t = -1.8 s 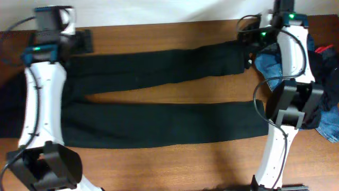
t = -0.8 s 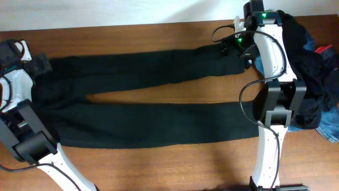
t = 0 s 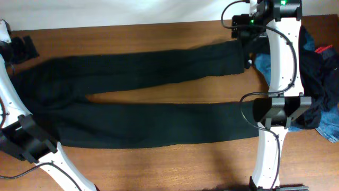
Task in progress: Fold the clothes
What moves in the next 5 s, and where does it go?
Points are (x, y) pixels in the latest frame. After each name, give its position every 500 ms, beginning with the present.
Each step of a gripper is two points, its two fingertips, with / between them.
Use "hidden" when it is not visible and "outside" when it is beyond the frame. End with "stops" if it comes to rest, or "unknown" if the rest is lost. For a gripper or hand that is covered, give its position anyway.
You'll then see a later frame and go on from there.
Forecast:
robot's left gripper: (8, 61)/(35, 50) (15, 69)/(40, 57) (9, 93)/(34, 76) outside/(10, 75) outside (3, 141)/(13, 115) (16, 137)/(33, 111) (30, 147)/(40, 121) (13, 161)/(14, 134) (8, 150)/(11, 124) (19, 156)/(22, 130)
robot's right gripper: (233, 32)/(258, 32) (227, 40)/(252, 39) (227, 47)/(251, 47) (225, 48)/(251, 46) (225, 42)/(250, 39) (224, 39)/(249, 36) (224, 40)/(249, 36) (223, 43)/(248, 40) (218, 45)/(242, 41) (213, 47)/(237, 42) (213, 48)/(238, 44)

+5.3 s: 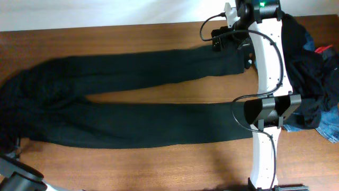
black pants: (120, 99) (120, 99) (120, 99) (120, 99) (116, 107) (114, 108) (112, 108) stops
robot's left gripper: (20, 156)/(22, 135) (14, 146)/(15, 132) (13, 137)/(14, 126) (20, 130)/(20, 130) outside outside outside (11, 95)/(11, 95) (13, 113)/(24, 96) (4, 112)/(20, 90) (8, 89)/(29, 66)
robot's right gripper: (213, 48)/(238, 44) (213, 48)/(238, 44) (213, 48)/(238, 44) (213, 48)/(238, 43) (213, 48)/(237, 43) (213, 51)/(237, 47) (213, 52)/(237, 48) (213, 53)/(237, 49) (213, 53)/(237, 49) (215, 51)/(240, 47) (237, 34)/(267, 32)

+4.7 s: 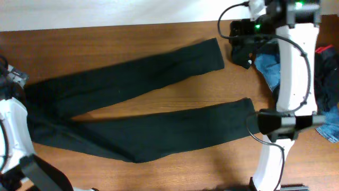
black pants: (111, 108) (111, 108) (111, 108) (111, 108) (111, 108) (111, 108) (111, 108) (112, 108) (115, 103) (119, 97) (119, 96)
robot's left gripper: outside/(9, 78) (26, 75)/(51, 57) (41, 68)/(67, 54) (42, 69)/(68, 54) (42, 70)/(68, 55) (41, 69)/(67, 55) (41, 69)/(67, 55) (40, 70)/(66, 55) (40, 70)/(66, 55) (39, 69)/(65, 54) (36, 70)/(62, 54)
robot's right gripper: (228, 41)/(255, 39) (247, 41)/(280, 40) (256, 100)/(285, 112) (246, 122)/(269, 135) (243, 124)/(264, 136) (248, 128)/(262, 137) (249, 127)/(261, 134) (254, 131)/(254, 131) (261, 99)/(261, 99) (256, 68)/(256, 68) (263, 39)/(263, 39)

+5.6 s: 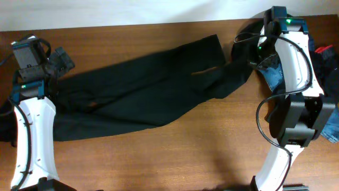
black pants: (118, 97) (119, 97) (120, 98) (120, 99) (120, 99) (120, 99) (120, 99) (118, 101) (116, 105) stops
robot's left gripper: (34, 70)/(61, 55) (34, 71)/(61, 55) (34, 70)/(60, 55) (39, 76)/(66, 62) (37, 95)/(68, 80) (11, 117)/(35, 95) (22, 121)/(37, 105) (30, 126)/(35, 120) (34, 146)/(40, 139) (24, 131)/(41, 113) (32, 111)/(51, 94)
robot's right gripper: (252, 67)/(253, 67) (262, 73)/(262, 73) (253, 73)/(277, 79) (233, 53)/(258, 53) (229, 51)/(254, 49) (227, 52)/(252, 50) (227, 54)/(252, 52) (227, 53)/(251, 51) (227, 52)/(251, 50) (226, 53)/(251, 52) (224, 48)/(249, 45)

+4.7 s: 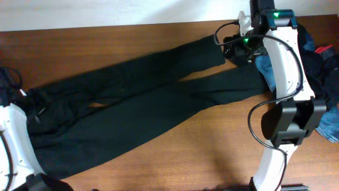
black pants: (114, 107) (114, 107) (114, 107) (114, 107) (114, 107) (114, 107) (116, 104) (121, 101) (140, 98) (147, 98) (148, 99)
robot's left gripper: (27, 122)/(46, 103) (36, 110)/(56, 92) (51, 88)/(72, 73) (65, 82)/(89, 69) (70, 80)/(94, 69) (70, 80)/(94, 69) (70, 80)/(94, 69) (70, 80)/(94, 69) (70, 80)/(94, 69) (70, 79)/(94, 68) (65, 71)/(91, 62)
robot's right gripper: (224, 54)/(249, 52) (224, 49)/(249, 46) (219, 40)/(243, 35) (210, 34)/(231, 29) (204, 43)/(223, 39) (210, 42)/(213, 42) (218, 29)/(218, 29) (237, 23)/(237, 23) (264, 20)/(264, 20) (290, 22)/(290, 22) (270, 26)/(270, 26)

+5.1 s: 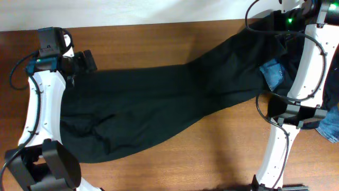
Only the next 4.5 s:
robot's left gripper: (65, 70)/(91, 62) (63, 68)/(89, 61) (63, 68)/(89, 61) (63, 69)/(89, 61) (62, 67)/(89, 60) (57, 52)/(86, 50) (31, 62)/(61, 53) (42, 79)/(68, 71) (50, 83)/(74, 76) (57, 84)/(74, 80)
robot's right gripper: (267, 26)/(268, 26) (268, 25)/(268, 25) (269, 27)/(269, 27) (265, 43)/(265, 43) (258, 67)/(266, 70) (255, 46)/(280, 51) (220, 47)/(245, 46) (208, 50)/(232, 47) stops

